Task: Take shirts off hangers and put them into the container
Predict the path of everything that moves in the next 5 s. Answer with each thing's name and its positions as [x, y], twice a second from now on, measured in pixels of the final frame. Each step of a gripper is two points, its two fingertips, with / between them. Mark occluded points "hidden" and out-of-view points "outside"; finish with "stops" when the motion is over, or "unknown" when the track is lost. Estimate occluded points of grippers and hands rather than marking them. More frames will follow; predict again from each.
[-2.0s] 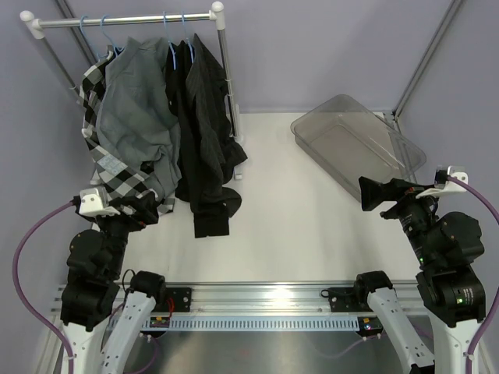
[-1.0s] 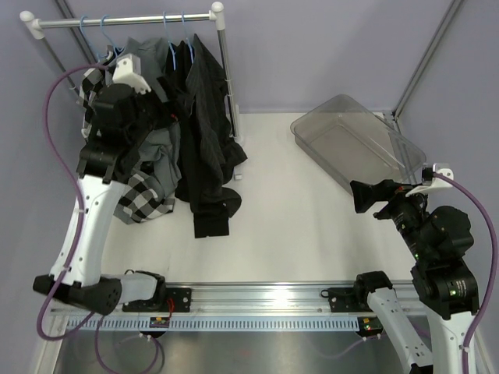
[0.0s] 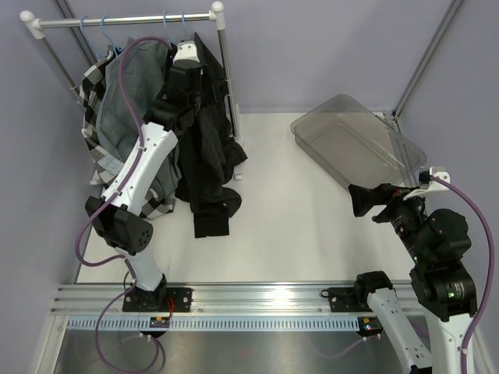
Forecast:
dark gray pinstriped shirt: [213, 129] [214, 127] [208, 143] [202, 159] [226, 167] [239, 178] stops
light blue hanger: [193, 67] [197, 64] [191, 91] [185, 119] [241, 154] [275, 165] [279, 165] stops
robot's left gripper: [192, 93]/[208, 91] [199, 95]/[199, 95] [176, 96]/[176, 96] [181, 156]/[181, 156] [227, 193]/[227, 193] [256, 197]/[257, 198] [260, 198]/[260, 198] [259, 197]/[260, 198] [239, 176]/[260, 190] [251, 175]/[267, 181] [250, 165]/[265, 171]
robot's right gripper: [351, 184]/[380, 183] [351, 187]/[380, 185] [351, 188]/[380, 187] [351, 187]/[379, 187] [335, 181]/[361, 185] [289, 169]/[311, 161] [273, 145]/[287, 138] [280, 143]/[280, 143] stops

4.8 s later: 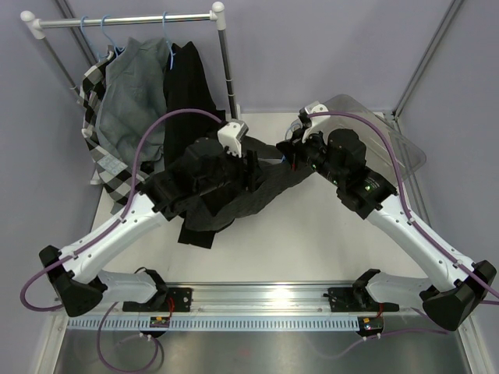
dark gray pinstriped shirt: [242, 178] [242, 178] [242, 178] [243, 179] [258, 183] [263, 185] [263, 185] [265, 188] [266, 191] stops
robot's left gripper: [251, 169]/[267, 175] [250, 166]/[265, 171] [256, 169]/[265, 172] [251, 173]/[252, 173] [210, 189]/[210, 189] [223, 203]/[224, 203] [208, 197]/[208, 197] [203, 193]/[203, 193] [210, 190]/[234, 200] [219, 175]/[240, 181] [227, 178]/[243, 183]
robot's right gripper: [279, 144]/[279, 144] [279, 144]/[279, 144] [279, 144]/[279, 144] [283, 142]/[283, 142] [292, 139]/[292, 139] [294, 143]/[294, 143] [294, 141]/[294, 141] [286, 149]/[286, 149] [292, 140]/[292, 140] [289, 148]/[289, 148] [290, 146]/[290, 146]

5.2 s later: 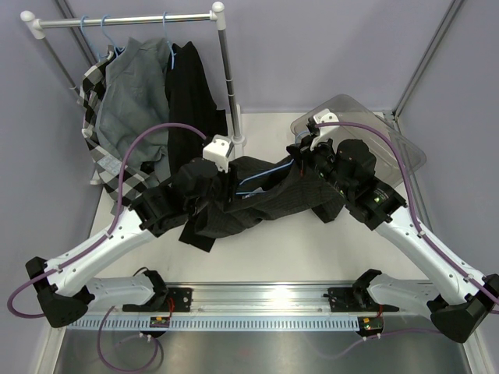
light blue hanger: [282, 173] [282, 173] [284, 173] [285, 176] [282, 180] [278, 184] [271, 188] [258, 190] [228, 194] [210, 192] [210, 178]
robot's left gripper: [225, 177]/[238, 181] [228, 177]/[228, 177] [219, 174]/[219, 174] [211, 183]/[211, 183] [187, 184]/[216, 191] [207, 189]/[229, 206] [240, 199]/[248, 208] [238, 203]/[239, 203] [213, 216]/[213, 216] [184, 213]/[184, 213] [194, 194]/[194, 194]
robot's right gripper: [290, 146]/[290, 146] [290, 146]/[290, 146] [295, 149]/[295, 149] [298, 152]/[298, 152] [299, 152]/[299, 152] [279, 160]/[279, 160] [272, 159]/[272, 159] [266, 163]/[275, 153] [270, 176]/[290, 158] [276, 187]/[299, 176] [279, 197]/[302, 189]

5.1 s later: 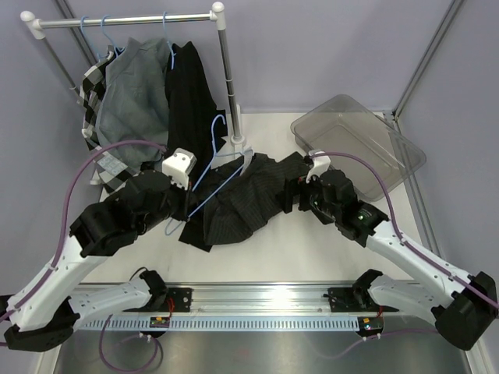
light blue hanger: [211, 176] [205, 173] [202, 167] [195, 143] [197, 105] [198, 68] [201, 66] [204, 66] stops
robot's left gripper: [195, 196]/[195, 196] [193, 196]/[193, 197] [190, 193]/[190, 193] [184, 170]/[184, 170] [185, 104]/[185, 104] [193, 89]/[193, 89] [199, 94]/[202, 94] [162, 91]/[197, 93] [153, 151]/[185, 153] [144, 166]/[176, 167] [140, 167]/[173, 166]
robot's right gripper: [277, 196]/[300, 188] [239, 190]/[260, 184] [257, 193]/[257, 193] [281, 201]/[281, 201] [282, 205]/[282, 205] [274, 209]/[289, 206] [272, 212]/[295, 208] [278, 208]/[304, 204] [303, 193]/[328, 197] [310, 187]/[310, 187] [248, 177]/[248, 177]

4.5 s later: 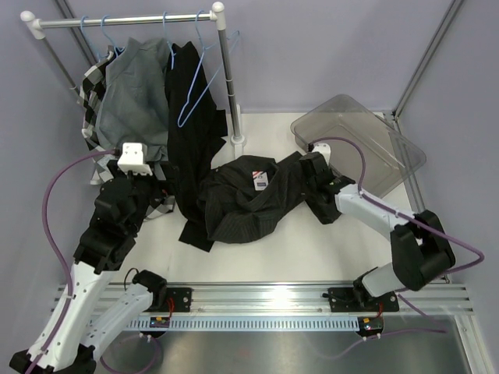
dark gray pinstriped shirt: [265, 197] [255, 199] [249, 199] [249, 199] [249, 199] [248, 198] [287, 164] [339, 121] [391, 77] [383, 108] [363, 136]
black shirt: [193, 141] [193, 141] [193, 141] [193, 141] [193, 141] [193, 141] [197, 143] [203, 145] [209, 148] stops
robot's right gripper: [308, 185]/[308, 185] [243, 180]/[243, 180] [228, 222]/[228, 222] [217, 202]/[239, 185] [228, 215]/[248, 199] [223, 222]/[243, 208] [264, 209]/[265, 209] [305, 120]/[307, 120] [440, 1]/[443, 2] [414, 40]/[417, 41] [372, 68]/[374, 69]

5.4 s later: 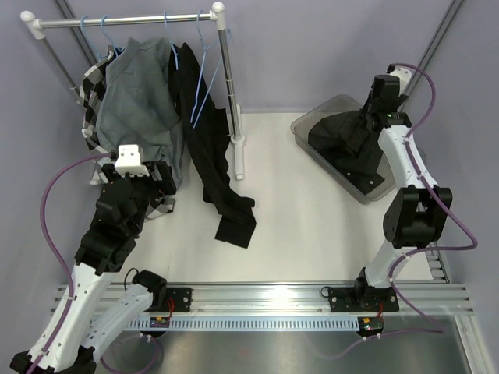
black shirt: [209, 148] [209, 148] [209, 148] [209, 148] [209, 148] [208, 148] [205, 148] [203, 165] [201, 187] [200, 206] [206, 206]
light blue hanger: [179, 74] [179, 74] [179, 74] [179, 74] [179, 74] [177, 73] [173, 71] [175, 99] [179, 138] [185, 172] [206, 171]
robot's left gripper: [136, 169]/[169, 167] [136, 169]/[169, 167] [140, 148]/[173, 145] [164, 93]/[194, 88] [176, 96]/[184, 95] [176, 97]/[178, 97] [173, 94]/[173, 94] [152, 101]/[153, 101] [151, 165]/[151, 165] [174, 197]/[174, 197] [188, 196]/[188, 196]
robot's right gripper: [372, 108]/[374, 109] [354, 150]/[364, 155] [362, 113]/[388, 125] [341, 153]/[363, 161] [335, 155]/[356, 161] [334, 155]/[356, 161] [332, 157]/[354, 163] [330, 158]/[352, 164] [328, 159]/[349, 165] [324, 161]/[346, 166] [305, 166]/[328, 163]

